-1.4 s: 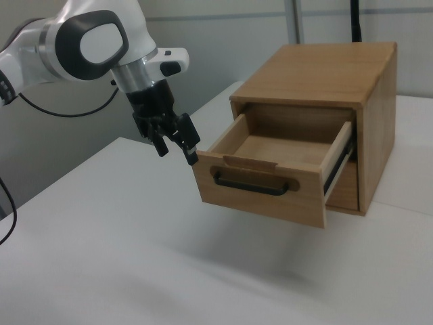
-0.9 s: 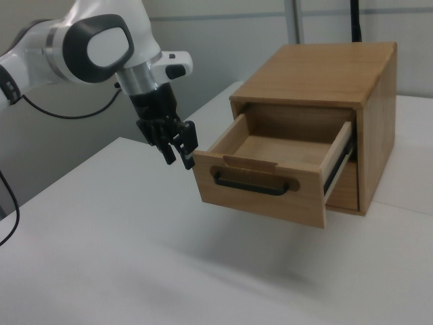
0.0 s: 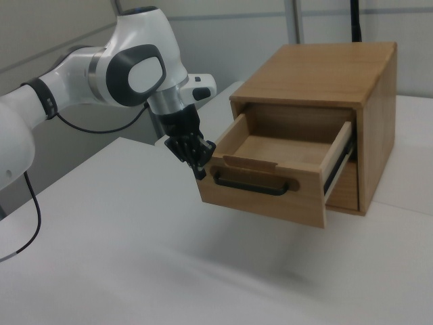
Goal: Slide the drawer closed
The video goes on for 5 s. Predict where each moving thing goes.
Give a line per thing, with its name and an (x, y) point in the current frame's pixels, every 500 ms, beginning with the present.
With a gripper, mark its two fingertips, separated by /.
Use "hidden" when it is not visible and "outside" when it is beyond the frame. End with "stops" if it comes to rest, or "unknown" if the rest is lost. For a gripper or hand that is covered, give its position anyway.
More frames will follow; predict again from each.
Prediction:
wooden drawer with black handle: (277, 165) (288, 149) (298, 134) (303, 125) (304, 122) (306, 118) stops
gripper: (203, 177)/(203, 177) (216, 171)/(216, 171) (240, 144)/(240, 143) (259, 123)/(258, 123) (259, 122)/(259, 122) (239, 138)/(238, 138) (197, 160)/(197, 160) (179, 179)/(163, 174) (181, 176)/(153, 168) (197, 157)/(169, 146) (195, 157)/(167, 146)

